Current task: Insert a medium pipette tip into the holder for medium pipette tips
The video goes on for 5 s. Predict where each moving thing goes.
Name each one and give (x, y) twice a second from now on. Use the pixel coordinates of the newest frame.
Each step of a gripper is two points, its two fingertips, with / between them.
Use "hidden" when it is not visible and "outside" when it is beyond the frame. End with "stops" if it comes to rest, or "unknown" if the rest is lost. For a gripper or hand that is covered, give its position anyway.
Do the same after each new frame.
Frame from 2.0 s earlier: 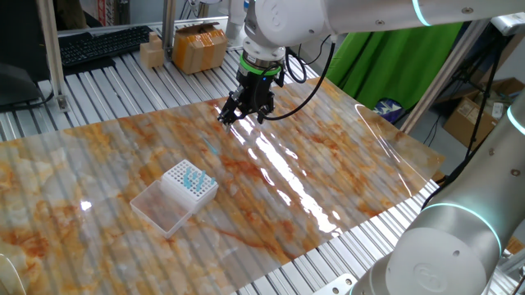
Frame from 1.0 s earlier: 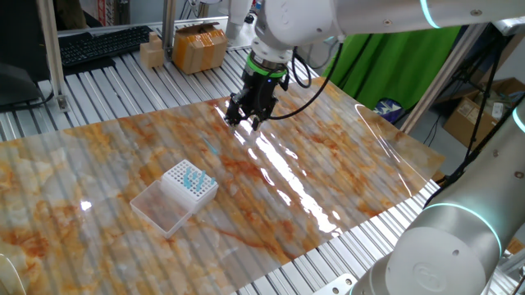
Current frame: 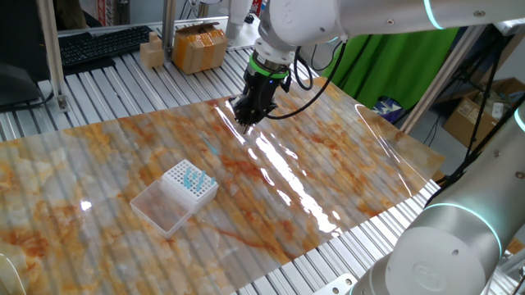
gripper: (241, 133)/(241, 133) (239, 135)/(239, 135) (234, 140)/(234, 140) (231, 144)/(231, 144) (228, 150)/(228, 150) (227, 156)/(227, 156) (225, 160)/(225, 160) (226, 163)/(226, 163) stops

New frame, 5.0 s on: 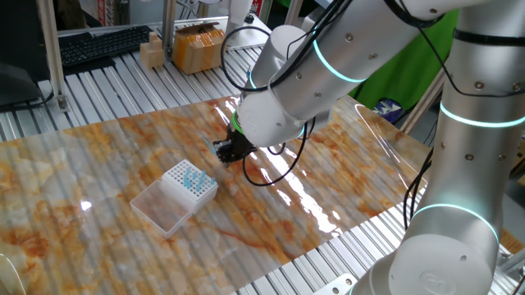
gripper: (225, 166)/(225, 166) (223, 162)/(223, 162) (221, 160)/(224, 160) (218, 156)/(225, 155) (217, 154)/(224, 154) stops

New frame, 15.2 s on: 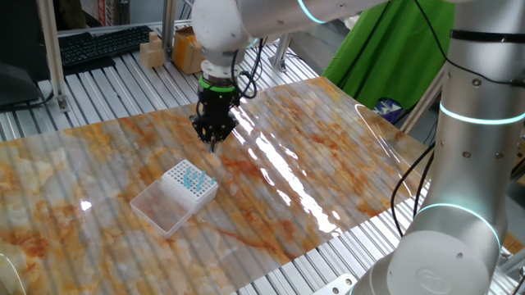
light blue pipette tip: (209, 150) (209, 151) (208, 153) (208, 154) (207, 155) (206, 155) (205, 156) (203, 157) (201, 159) stops
gripper: (209, 152)/(211, 152) (208, 154)/(210, 154) (207, 155)/(209, 155) (206, 156)/(208, 156) (206, 157)/(208, 157) (205, 157)/(207, 157) (203, 157)/(205, 157) (203, 157)/(205, 158) (200, 160)/(202, 160) stops

